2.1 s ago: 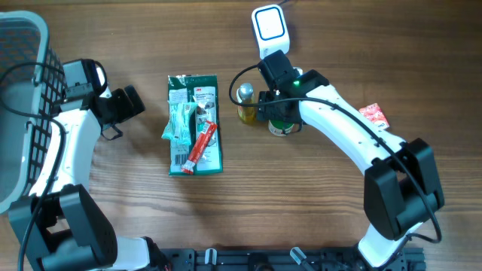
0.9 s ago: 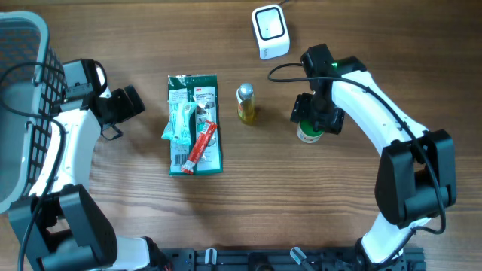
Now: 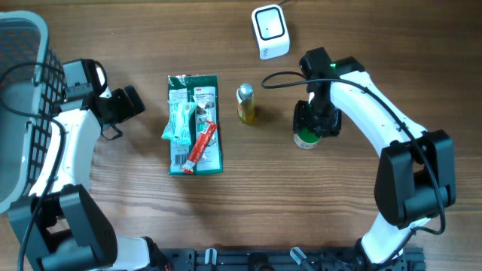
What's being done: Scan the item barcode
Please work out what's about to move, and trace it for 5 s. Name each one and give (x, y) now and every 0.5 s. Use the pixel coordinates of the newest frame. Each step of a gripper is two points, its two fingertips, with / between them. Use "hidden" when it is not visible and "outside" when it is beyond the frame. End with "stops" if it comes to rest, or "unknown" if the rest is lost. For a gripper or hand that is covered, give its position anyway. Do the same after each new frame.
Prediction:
green-lidded jar: (308, 134) (303, 126) (306, 123) (305, 122) (304, 120) (304, 120) (297, 129) (284, 140) (281, 138) hidden hidden
robot's right gripper: (298, 132)/(320, 135) (291, 125)/(319, 129) (296, 125)/(322, 122) (297, 121)/(320, 123) (289, 114)/(323, 119) (291, 114)/(319, 119) (297, 124)/(318, 127) (258, 133)/(274, 148) (282, 129)/(303, 135) outside outside

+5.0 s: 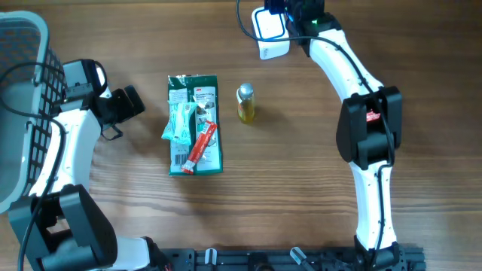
green-lidded jar: hidden hidden hidden (346, 105) (348, 105) (349, 105) (360, 105) (372, 105) (377, 105) stops
small red box: (373, 119) (374, 119) (376, 119) (377, 120) (378, 120) (379, 120) (383, 123) (388, 125) stops
robot's right gripper: outside outside (325, 85)/(347, 88) (328, 105)/(363, 107) (320, 74)/(324, 74) (331, 101)/(336, 101) (286, 69)/(315, 70) (223, 83)/(262, 69) (225, 106)/(258, 93) (233, 99)/(255, 92) (243, 91)/(257, 89)

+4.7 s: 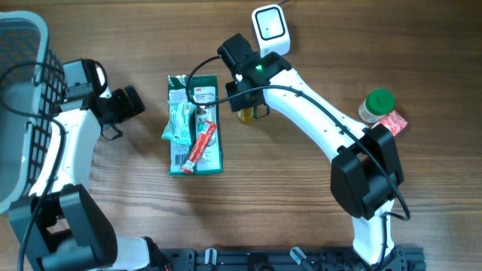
yellow bottle with silver cap: (246, 103) (260, 99) (273, 87) (277, 40) (284, 4) (309, 22) (334, 41) (354, 57) (368, 67) stops
robot's right gripper: (235, 100)/(253, 95) (266, 82)/(277, 81) (286, 85)/(289, 84) (292, 32)/(309, 26) (264, 8)/outside (251, 17)/(257, 6) (273, 11)/outside (349, 62)/(365, 62) (361, 57)/(377, 58) (353, 61)/(389, 64) (308, 60)/(339, 62)

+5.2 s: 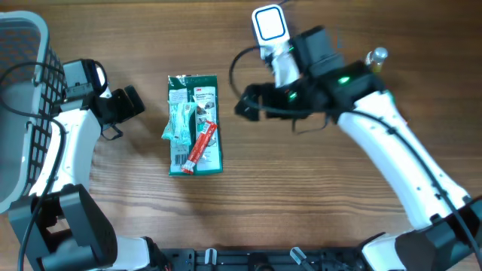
red stick sachet: (199, 148) (199, 148) (199, 148) (199, 148) (199, 148) (199, 148) (199, 148) (199, 148) (204, 144) (219, 145) (219, 158)
robot's right gripper: (236, 111)/(269, 111) (229, 115)/(264, 122) (229, 115)/(264, 122) (229, 115)/(264, 122) (229, 115)/(264, 122) (225, 107)/(260, 113) (196, 144)/(205, 145) (185, 163)/(196, 166) (198, 165)/(199, 165) (226, 165)/(227, 164) (228, 164)/(235, 148)

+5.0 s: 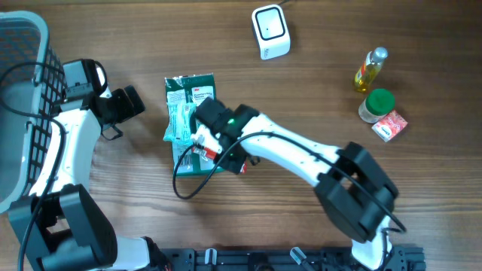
red stick sachet: (219, 158) (219, 157) (221, 149) (227, 146) (232, 130) (233, 103) (264, 61) (286, 36) (290, 40) (273, 50) (310, 132)
robot's right gripper: (227, 167)/(233, 153) (239, 167)/(248, 155) (235, 162)/(238, 159) (244, 162)/(252, 154) (244, 158)/(245, 157) (248, 126)/(248, 125) (296, 21)/(296, 20) (302, 46)/(302, 45) (305, 49)/(305, 48) (289, 74)/(289, 73) (308, 145)/(309, 145)

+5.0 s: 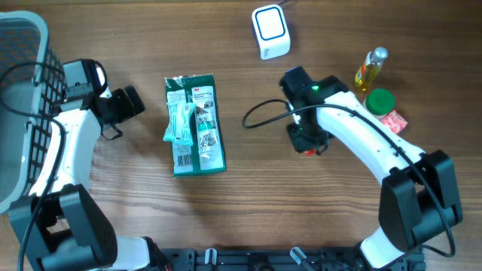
red stick sachet: (310, 132) (338, 143) stops
small teal packet: (180, 123) (180, 123) (180, 123) (180, 123) (180, 123) (180, 124) (186, 129) (209, 139) (233, 149) (248, 154) (248, 153)
robot's right gripper: (308, 145)/(309, 145) (292, 137)/(316, 136) (216, 141)/(233, 138) (175, 127)/(186, 122) (176, 135)/(190, 129) (182, 135)/(195, 130) (201, 138)/(201, 138) (256, 136)/(261, 116) (227, 146)/(227, 146) (225, 153)/(226, 152) (245, 147)/(245, 147)

